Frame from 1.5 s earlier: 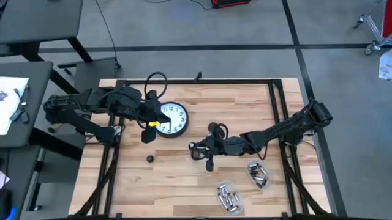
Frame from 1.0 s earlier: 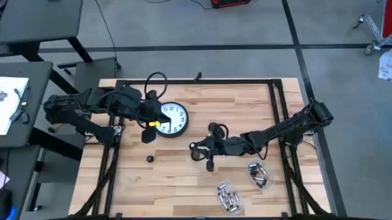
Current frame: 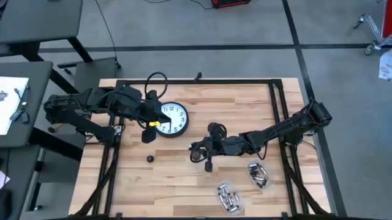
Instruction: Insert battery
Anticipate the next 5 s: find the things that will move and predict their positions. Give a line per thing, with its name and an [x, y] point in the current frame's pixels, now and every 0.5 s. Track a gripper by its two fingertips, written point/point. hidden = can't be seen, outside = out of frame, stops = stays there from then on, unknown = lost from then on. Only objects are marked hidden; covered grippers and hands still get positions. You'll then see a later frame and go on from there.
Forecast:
right gripper: [189, 150]/[190, 145] [192, 147]/[193, 142] [192, 149]/[192, 144] [193, 149]/[193, 144] [193, 150]/[194, 142] [207, 149]/[208, 140] [248, 164]/[245, 156] [259, 179]/[252, 172] [259, 178]/[252, 172] stops

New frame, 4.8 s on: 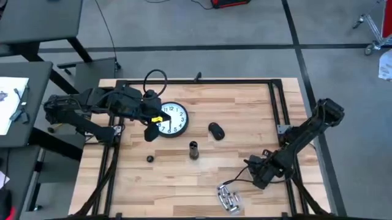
battery: hidden hidden [227, 157] [217, 151] [216, 149] [215, 149] [213, 141] [209, 122] [194, 130] hidden hidden
left gripper: [171, 119]/[171, 117] [173, 119]/[173, 117] [192, 131]/[193, 124] [207, 145]/[211, 135] [213, 153]/[217, 143] [215, 155]/[218, 147] [213, 144]/[215, 140] [208, 123]/[209, 120] [194, 131]/[194, 128] [183, 132]/[184, 129] [175, 130]/[176, 127]
right gripper: [257, 175]/[253, 172] [250, 172]/[247, 168] [228, 159]/[226, 155] [217, 153]/[216, 149] [216, 152]/[215, 148] [216, 152]/[215, 148] [222, 144]/[219, 138] [235, 120]/[231, 111] [227, 135]/[226, 126] [216, 149]/[216, 138] [202, 158]/[203, 146]

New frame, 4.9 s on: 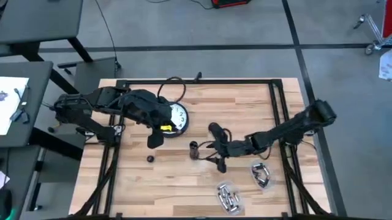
black flashlight body: [194, 150] [194, 150] [197, 147] [201, 145] [206, 147] [206, 148] [203, 146] [198, 143] [198, 141] [198, 139] [194, 150]
left gripper: [176, 130]/[177, 127] [171, 131]/[172, 128] [175, 131]/[176, 128] [182, 132]/[183, 129] [197, 140]/[198, 137] [202, 143]/[203, 140] [197, 138]/[198, 134] [188, 131]/[188, 125] [177, 126]/[177, 119] [167, 121]/[167, 112] [165, 121]/[165, 112]
right gripper: [205, 159]/[206, 147] [191, 156]/[192, 145] [196, 153]/[197, 143] [201, 150]/[203, 143] [206, 152]/[208, 145] [206, 152]/[208, 145] [202, 151]/[203, 143] [196, 149]/[197, 141] [196, 147]/[196, 140] [195, 146]/[195, 139] [191, 155]/[191, 147]

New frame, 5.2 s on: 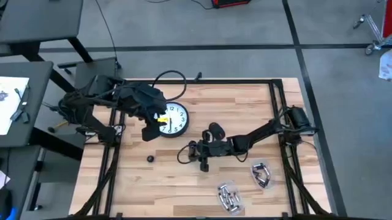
left gripper: [165, 120]/[165, 112] [165, 120]/[165, 112] [162, 124]/[163, 114] [158, 144]/[161, 133] [153, 158]/[157, 148] [148, 163]/[153, 154] stops
right gripper: [190, 156]/[190, 149] [189, 158]/[190, 145] [206, 157]/[207, 143] [219, 155]/[221, 142] stops

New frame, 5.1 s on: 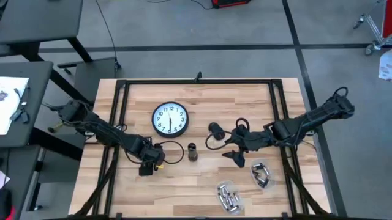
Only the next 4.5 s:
black flashlight body: [192, 152] [192, 152] [192, 152] [192, 152] [192, 152] [192, 152] [192, 152] [192, 152] [193, 148] [199, 146]
left gripper: [149, 162]/[152, 156] [149, 162]/[152, 156] [149, 162]/[152, 156] [152, 161]/[155, 155] [153, 155]/[155, 149] [146, 141]/[148, 135] [145, 136]/[147, 130] [145, 136]/[147, 130] [145, 136]/[147, 130] [153, 138]/[155, 132]
right gripper: [222, 155]/[224, 142] [222, 155]/[224, 142] [222, 155]/[224, 142] [221, 154]/[224, 141] [214, 156]/[215, 143] [195, 161]/[196, 147] [189, 159]/[190, 147] [188, 156]/[189, 149] [188, 154]/[189, 146] [197, 152]/[199, 144]

